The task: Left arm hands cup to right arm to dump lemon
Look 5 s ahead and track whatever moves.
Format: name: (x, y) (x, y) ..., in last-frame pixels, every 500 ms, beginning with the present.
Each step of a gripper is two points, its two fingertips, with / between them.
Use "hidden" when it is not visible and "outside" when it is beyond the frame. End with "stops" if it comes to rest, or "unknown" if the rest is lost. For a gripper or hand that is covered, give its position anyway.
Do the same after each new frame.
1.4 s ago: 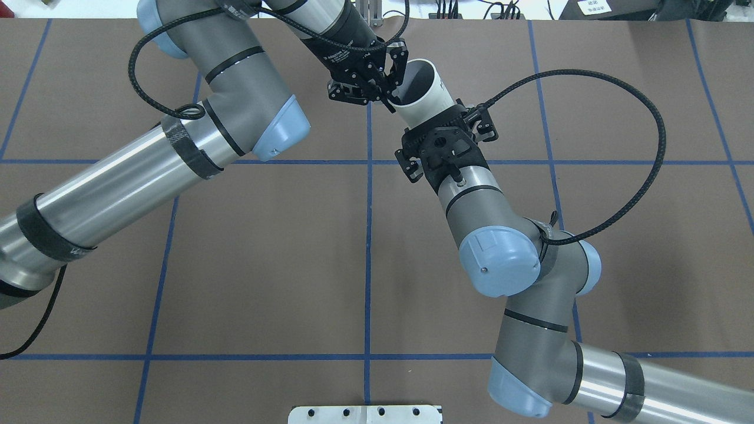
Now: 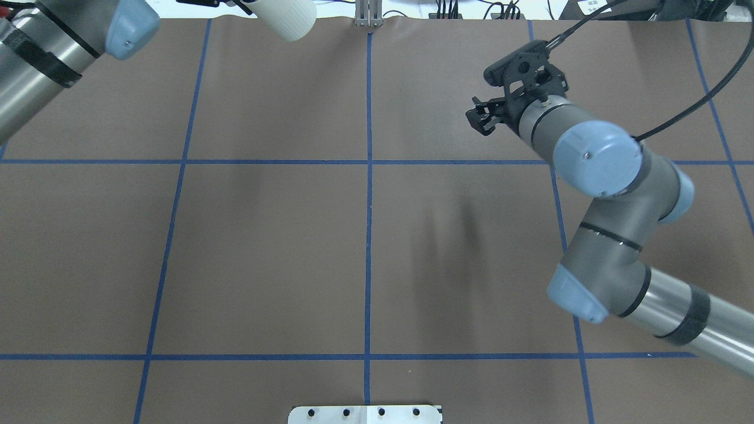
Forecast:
white mug: (283, 9) (209, 24) (135, 38) (92, 88) (56, 146) (46, 178) (54, 191) (61, 204) (65, 210) stops
robot's left gripper: (252, 11)/(254, 10) (189, 1)/outside (110, 26)/(112, 25) (42, 103)/(44, 103) (17, 157)/(20, 157) (16, 185)/(19, 185) (35, 197)/(38, 197) (31, 206)/(40, 205) (19, 206)/(51, 203) outside/(26, 186) outside
robot's right gripper: (476, 101)/(521, 75) (545, 91)/(590, 68) (581, 105)/(626, 87) (603, 121)/(649, 109) (610, 132)/(655, 123) (609, 133)/(654, 124) (611, 133)/(655, 125) (615, 129)/(658, 123) (619, 126)/(662, 120) (656, 124)/(699, 117) (751, 142)/outside

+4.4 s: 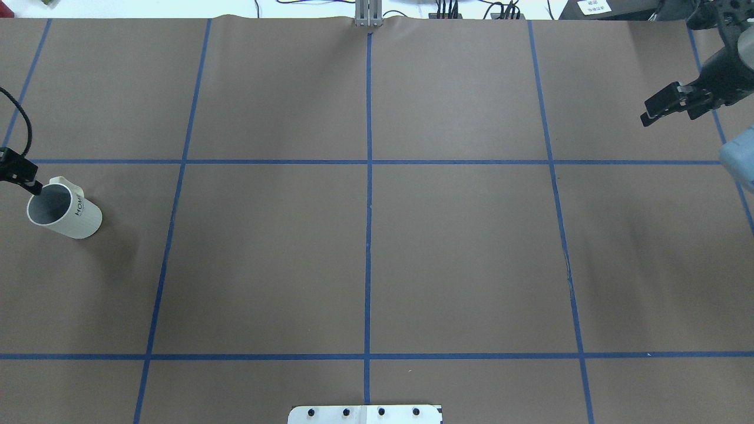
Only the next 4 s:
robot's left gripper: outside/(39, 191) outside outside outside outside outside outside outside outside
robot's right gripper: (643, 123)/(686, 117) (733, 136)/outside outside outside outside outside stops

